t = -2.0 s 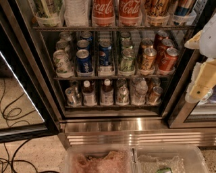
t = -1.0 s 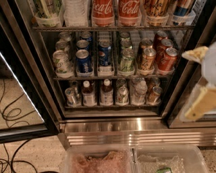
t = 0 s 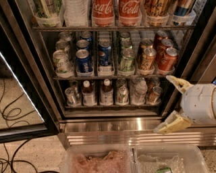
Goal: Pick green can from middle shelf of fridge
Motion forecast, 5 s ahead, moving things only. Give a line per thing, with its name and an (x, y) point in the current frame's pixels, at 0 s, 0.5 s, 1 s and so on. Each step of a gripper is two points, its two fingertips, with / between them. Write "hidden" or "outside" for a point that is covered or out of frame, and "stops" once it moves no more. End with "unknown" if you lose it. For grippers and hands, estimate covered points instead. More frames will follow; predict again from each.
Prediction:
robot gripper: (167, 77)/(155, 131) (166, 76)/(152, 129) (165, 72)/(148, 124) (166, 74)/(145, 123) (167, 86)/(138, 128) (177, 96)/(144, 128) (180, 98)/(145, 127) (177, 92)/(141, 121) (169, 90)/(134, 119) (159, 89)/(125, 120) (152, 85)/(119, 116)

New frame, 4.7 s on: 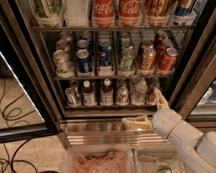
robot gripper: (156, 89)/(123, 120) (151, 83)/(118, 114) (146, 76)/(114, 107) (142, 70)/(111, 99) (138, 63)/(108, 92) (138, 60)/(109, 88) (138, 58)/(110, 86) (139, 56)/(111, 84) (140, 55)/(113, 82) (139, 55)/(111, 82) (138, 55)/(108, 82)

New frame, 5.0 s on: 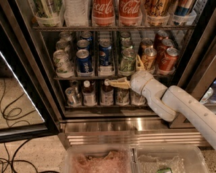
light green soda can: (127, 61) (126, 61) (125, 61) (125, 60) (124, 60) (123, 60) (123, 60) (124, 60) (124, 60) (122, 58) (118, 57)
robot gripper: (138, 55)/(108, 82) (137, 54)/(106, 79) (136, 52)/(104, 77) (135, 51)/(103, 75) (133, 51)/(106, 69) (130, 50)/(111, 61) (129, 51)/(114, 59) (130, 51)/(114, 59) (130, 51)/(114, 58) (129, 48)/(113, 57) (124, 45)/(108, 56)

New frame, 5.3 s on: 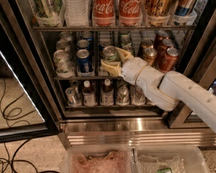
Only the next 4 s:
light green soda can: (112, 61) (121, 64) (126, 65) (127, 69) (126, 81) (124, 92) (120, 102) (116, 110) (115, 113)
robot gripper: (116, 48)/(101, 61) (126, 50)/(110, 64) (132, 51)/(116, 64) (132, 55)/(116, 69) (131, 66)/(115, 80) (129, 77)/(113, 93) (124, 89)/(109, 106) (120, 98)/(105, 116) (118, 99)/(104, 119)

